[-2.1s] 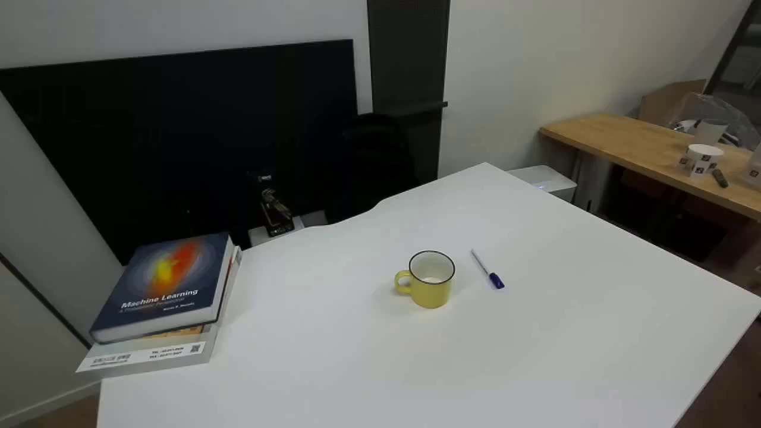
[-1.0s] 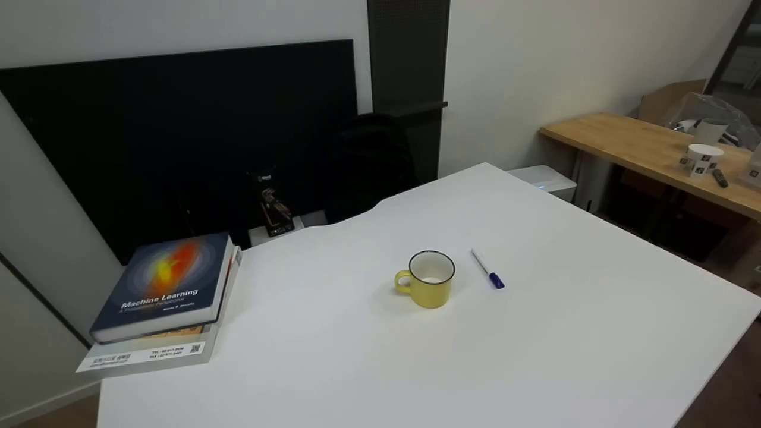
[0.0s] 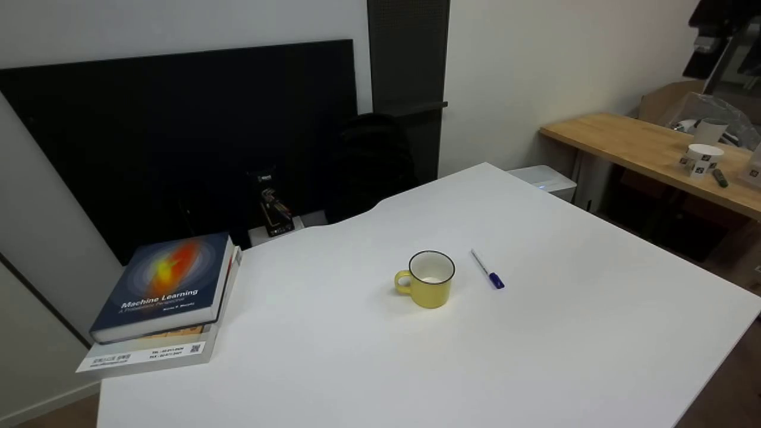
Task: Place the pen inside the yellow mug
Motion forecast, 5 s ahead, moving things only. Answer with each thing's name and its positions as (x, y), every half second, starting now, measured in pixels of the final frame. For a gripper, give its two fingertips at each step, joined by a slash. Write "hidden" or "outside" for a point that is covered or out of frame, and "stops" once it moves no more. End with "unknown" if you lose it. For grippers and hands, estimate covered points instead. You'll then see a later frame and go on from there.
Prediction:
gripper: (747, 71)/(696, 74) (697, 106)/(648, 111) (655, 128)/(605, 131) (595, 156)/(548, 158) (571, 172)/(525, 176) (569, 175)/(524, 178) (569, 175)/(524, 178) (570, 180)/(525, 184) (555, 197)/(513, 201) (527, 219)/(489, 224) (520, 240)/(483, 245)

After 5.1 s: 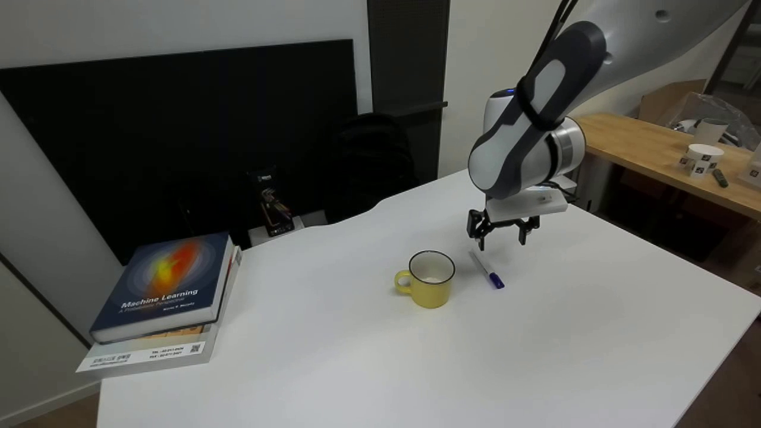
white pen with blue cap: (487, 269) (487, 269) (487, 269) (487, 269) (487, 269) (488, 267) (488, 257) (485, 242) (469, 219) (451, 222) (434, 238)
gripper: (520, 242)/(483, 247) (517, 251)/(480, 256) (512, 260)/(475, 264) (512, 262)/(476, 268) (513, 266)/(478, 272) (505, 272)/(487, 275) (501, 269)/(494, 270) (491, 246)/(484, 247) (474, 219)/(467, 220) (459, 226)/(451, 227) (435, 248)/(426, 249)

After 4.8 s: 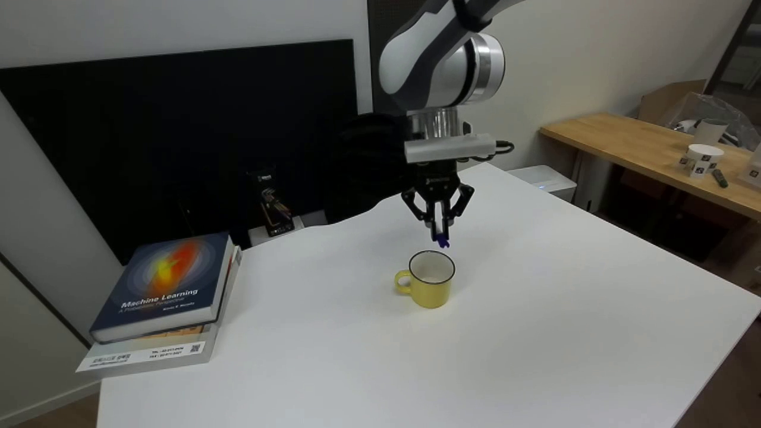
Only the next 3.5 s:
white pen with blue cap: (439, 231) (429, 248) (436, 256) (434, 260) (432, 264) (435, 264) (436, 268) (435, 275)
gripper: (444, 239)/(435, 240) (433, 260)/(423, 260) (442, 268)/(432, 268) (436, 272)/(427, 271) (435, 276)/(426, 274) (439, 275)/(430, 273) (445, 276)/(425, 271) (447, 263)/(407, 257)

